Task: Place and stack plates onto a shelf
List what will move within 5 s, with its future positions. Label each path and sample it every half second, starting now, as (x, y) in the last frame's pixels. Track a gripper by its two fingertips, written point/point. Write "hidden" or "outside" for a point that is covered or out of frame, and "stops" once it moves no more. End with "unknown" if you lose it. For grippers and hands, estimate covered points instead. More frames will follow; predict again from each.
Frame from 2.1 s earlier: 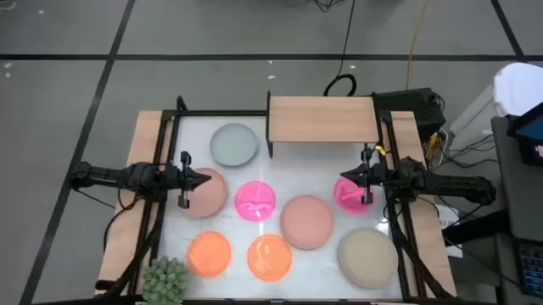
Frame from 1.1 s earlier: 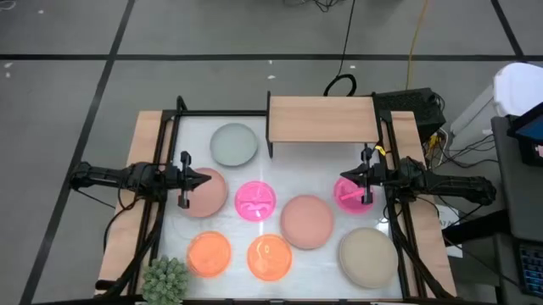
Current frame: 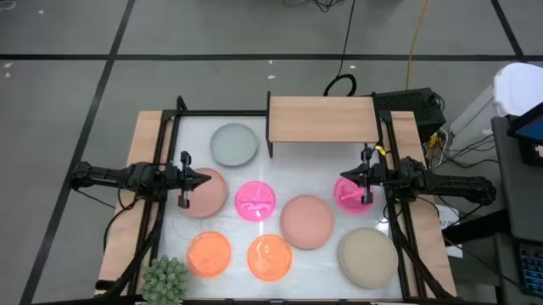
robot's left gripper: (211, 178)/(211, 178) (211, 178)/(211, 178) (211, 178)/(211, 178) (211, 178)/(211, 178) (211, 178)/(211, 178) (211, 178)/(211, 178) (210, 176)/(210, 176) (201, 165)/(201, 165) (214, 165)/(214, 165) (230, 187)/(230, 187) (241, 198)/(241, 198)
robot's right gripper: (341, 175)/(341, 175) (341, 173)/(341, 173) (341, 174)/(341, 174) (345, 167)/(345, 167) (347, 153)/(347, 153) (332, 150)/(332, 150) (330, 165)/(330, 165) (324, 184)/(324, 184) (321, 201)/(321, 201) (323, 203)/(323, 203) (321, 207)/(323, 203)

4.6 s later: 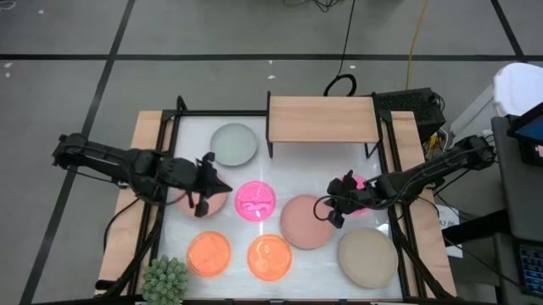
pale pink plate: (306, 222) (306, 222) (306, 222) (307, 221) (311, 224) (318, 229) (311, 226) (304, 208) (302, 168) (306, 128) (319, 106)
robot's left gripper: (233, 190)/(233, 190) (242, 199)/(242, 199) (244, 196)/(244, 196) (248, 196)/(248, 196) (252, 194)/(252, 194) (252, 192)/(252, 192) (252, 192)/(252, 192) (252, 192)/(252, 192) (253, 191)/(253, 191) (254, 184)/(254, 184) (255, 170)/(255, 170)
robot's right gripper: (324, 203)/(324, 203) (321, 208)/(322, 202) (321, 201)/(322, 194) (321, 203)/(323, 197) (323, 202)/(323, 199) (320, 204)/(320, 204) (312, 200)/(312, 200) (311, 179)/(311, 179) (312, 145)/(312, 145) (330, 97)/(330, 97) (338, 82)/(338, 82)

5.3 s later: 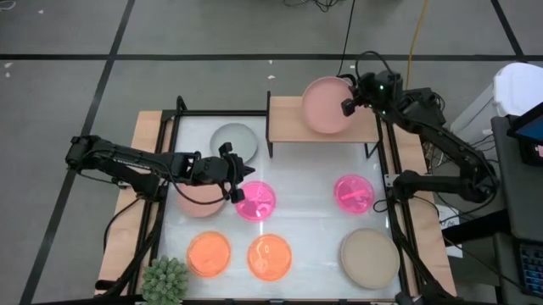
pale pink plate: (329, 105) (340, 108) (344, 110) stops
translucent hot pink plate: (255, 201) (255, 201) (255, 201) (255, 201) (255, 201) (255, 201) (255, 201) (255, 201) (255, 201) (258, 197) (267, 182)
robot's left gripper: (255, 170)/(255, 170) (255, 170)/(255, 170) (255, 170)/(255, 170) (254, 171)/(254, 171) (254, 175)/(254, 175) (251, 204)/(250, 213) (249, 222)/(246, 231) (250, 218)/(247, 226) (249, 220)/(249, 220) (251, 217)/(251, 217) (257, 200)/(257, 200)
robot's right gripper: (350, 86)/(350, 86) (363, 90)/(363, 90) (364, 96)/(364, 95) (362, 94)/(368, 91) (347, 133)/(351, 128) (338, 163)/(338, 157) (334, 175)/(334, 168) (331, 180)/(331, 173) (332, 180)/(331, 173) (334, 179)/(333, 172) (335, 184)/(335, 178)

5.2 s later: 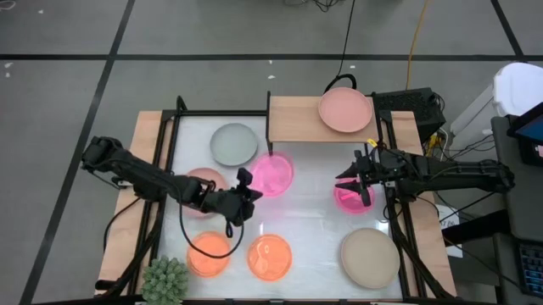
translucent hot pink plate: (271, 175) (284, 141) (293, 117) (300, 99) (297, 104) (294, 108) stops
robot's left gripper: (263, 193)/(263, 193) (278, 165)/(278, 165) (284, 128)/(284, 128) (294, 120)/(294, 121) (293, 123)/(293, 123) (290, 125)/(290, 126) (287, 122)/(288, 127) (275, 160)/(275, 166) (259, 186)/(259, 192) (256, 202)/(255, 208) (255, 208)/(254, 214)
robot's right gripper: (336, 185)/(335, 179) (336, 184)/(335, 179) (336, 184)/(335, 179) (336, 184)/(335, 179) (336, 184)/(335, 179) (336, 184)/(335, 179) (336, 184)/(335, 179) (335, 185)/(334, 180) (330, 201)/(330, 197) (337, 243)/(338, 238) (344, 256)/(345, 251)

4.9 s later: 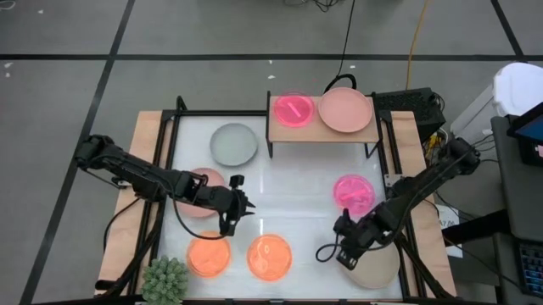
beige plate: (370, 258) (365, 262) (360, 266) (351, 265) (324, 245) (319, 209) (320, 168) (320, 127) (329, 116) (337, 106) (346, 95)
robot's right gripper: (344, 255)/(347, 251) (345, 247)/(343, 242) (346, 240)/(345, 238) (338, 242)/(338, 242) (327, 219)/(327, 219) (322, 189)/(322, 189) (326, 154)/(326, 154) (346, 115)/(346, 115) (371, 86)/(371, 86) (371, 84)/(371, 84) (374, 89)/(374, 89)

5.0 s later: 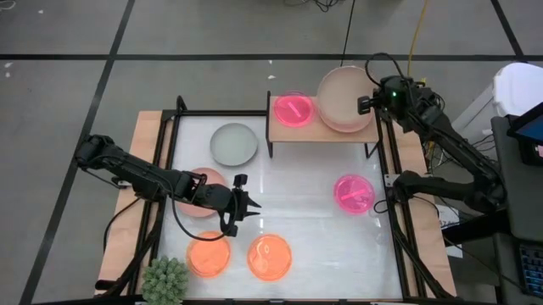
beige plate: (346, 95) (345, 99) (345, 111) stops
robot's left gripper: (261, 207)/(260, 213) (261, 207)/(260, 213) (261, 207)/(260, 213) (261, 207)/(260, 213) (261, 207)/(260, 212) (258, 206)/(257, 212) (242, 208)/(242, 214) (235, 236)/(233, 241) (240, 255)/(237, 259) (249, 264)/(245, 267) (250, 261)/(246, 264)
robot's right gripper: (374, 89)/(374, 89) (372, 92)/(372, 92) (371, 92)/(374, 92) (363, 99)/(366, 98) (345, 130)/(347, 128) (329, 161)/(329, 160) (325, 192)/(325, 192) (325, 200)/(325, 199) stops

